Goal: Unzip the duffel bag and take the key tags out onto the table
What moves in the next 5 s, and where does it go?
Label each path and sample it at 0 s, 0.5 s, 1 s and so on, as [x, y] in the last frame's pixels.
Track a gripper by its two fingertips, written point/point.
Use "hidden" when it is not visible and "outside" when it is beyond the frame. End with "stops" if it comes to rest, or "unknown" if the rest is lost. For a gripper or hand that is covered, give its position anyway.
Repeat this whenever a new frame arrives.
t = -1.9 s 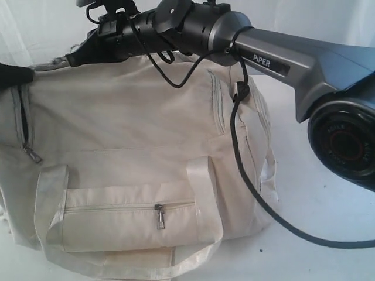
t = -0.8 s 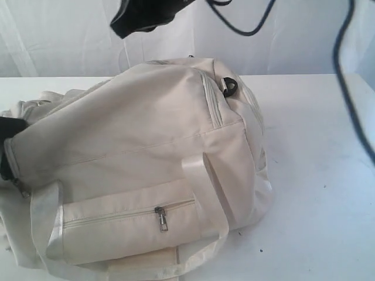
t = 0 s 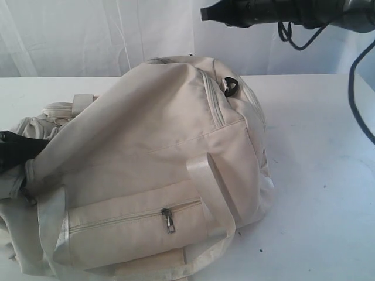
beige duffel bag: [137, 170] [137, 170] [136, 173] [137, 173] [141, 177] stops
robot's left gripper: [49, 149]/[52, 149] [51, 149]/[54, 149] [51, 150]/[54, 149] [53, 140]/[55, 140] [79, 157]/[81, 157] stops
robot's right gripper: [215, 12]/[215, 12] [172, 52]/[172, 52] [178, 95]/[178, 95] [196, 106]/[196, 106] [118, 75]/[118, 75] [84, 101]/[108, 102] [50, 108]/[77, 108] [69, 135]/[96, 134] [74, 137]/[95, 137] [80, 124]/[82, 124] [103, 106]/[103, 106]

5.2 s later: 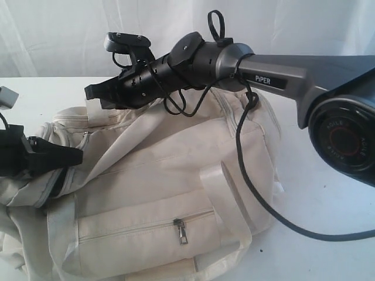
robot's right gripper: [104, 104]/[104, 104] [88, 112]/[119, 115] [86, 123]/[113, 129] [89, 129]/[112, 133] [84, 139]/[95, 142] [91, 132]/[92, 132] [102, 112]/[102, 112] [127, 99]/[127, 99] [156, 68]/[156, 68] [187, 39]/[188, 39] [209, 47]/[209, 47]

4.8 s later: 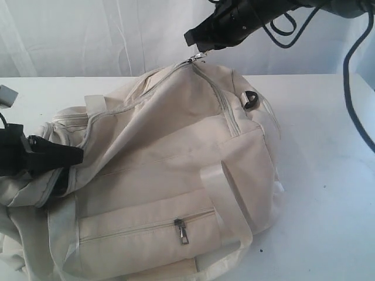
beige duffel bag: [142, 175] [142, 175] [141, 175] [139, 175] [139, 175] [139, 175] [139, 175] [139, 175] [139, 174] [140, 171] [140, 168]
robot's left gripper: [80, 156]/[83, 157] [75, 142]/[78, 143] [50, 99]/[54, 101] [25, 28]/[59, 53] [111, 36]/[135, 55] [177, 52]/[195, 72] [182, 68]/[197, 82] [176, 68]/[183, 73] [177, 69]/[180, 71] [167, 58]/[171, 60] [164, 45]/[168, 47]
robot's right gripper: [201, 46]/[202, 46] [212, 53]/[213, 53] [215, 59]/[216, 59] [209, 57]/[209, 56] [209, 56]/[209, 56] [208, 56]/[209, 56] [208, 56]/[208, 56] [205, 55]/[205, 55] [214, 58]/[214, 58] [230, 78]/[231, 77] [239, 54]/[240, 54]

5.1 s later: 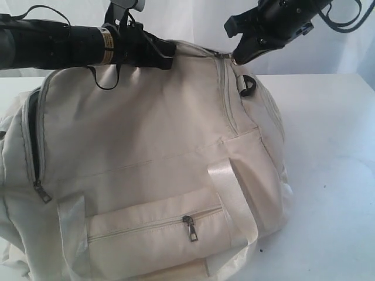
beige duffel bag: [141, 167] [141, 166] [141, 166] [146, 170] [160, 178] [173, 187] [178, 190] stops
robot's left gripper: [165, 44]/[169, 46] [164, 43]/[168, 45] [162, 40]/[166, 42] [167, 52]/[170, 54] [177, 63]/[180, 64] [224, 77]/[227, 79] [191, 40]/[209, 47] [111, 11]/[125, 11] [65, 7]/[80, 2] stops
robot's right gripper: [241, 61]/[242, 61] [250, 98]/[251, 98] [261, 146]/[262, 146] [249, 101]/[273, 101] [258, 22]/[299, 19] [253, 38]/[293, 32] [250, 47]/[288, 40] [240, 81]/[273, 74] [246, 83]/[252, 82] [225, 86]/[226, 85] [179, 130]/[180, 129]

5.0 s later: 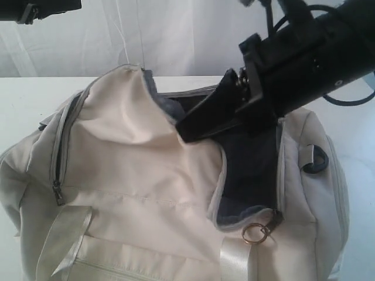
ring of colourful key tags: hidden [170, 181] [170, 181] [170, 181] [170, 181] [170, 181] [169, 181] [168, 178] [169, 163] [173, 117] [240, 87]
robot's left gripper: [65, 7]/[80, 2] [65, 7]/[80, 2] [65, 7]/[80, 2] [66, 13]/[79, 9] [57, 11]/[72, 10] [61, 30]/[75, 30] [67, 39]/[82, 40] [67, 39]/[82, 40] [69, 47]/[83, 48] [73, 78]/[86, 81] [62, 79]/[80, 85]
robot's right gripper: [179, 130]/[180, 129] [145, 250]/[146, 248] outside [102, 146]/[146, 105] [141, 140]/[175, 118] [151, 181]/[182, 161] [150, 194]/[180, 174] [146, 192]/[165, 179] [144, 163]/[153, 157] [159, 94]/[167, 89] outside

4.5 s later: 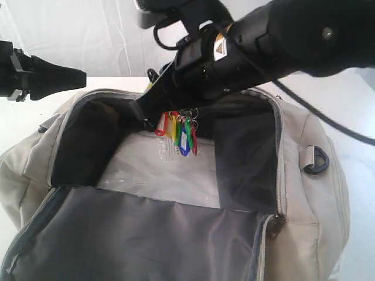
beige duffel bag: [176, 196] [176, 196] [176, 196] [171, 196] [146, 196] [114, 192] [114, 192] [114, 192] [114, 192] [113, 192] [111, 190]
ring of colourful key tags: [173, 117] [240, 87] [307, 57] [347, 42] [355, 58] [315, 133] [305, 161] [299, 175] [294, 198] [298, 198] [298, 198]
robot's left gripper: [73, 78]/[86, 81] [62, 79]/[80, 85] [72, 96]/[92, 104] [65, 101]/[69, 102] [14, 98]/[18, 99] outside outside outside outside outside outside
robot's right gripper: [159, 94]/[167, 89] outside outside outside [358, 13]/[371, 6] [309, 115]/[318, 110] [289, 135]/[297, 131] [285, 151]/[293, 148] [277, 157]/[305, 146] [299, 103]/[333, 91] [346, 78]/outside

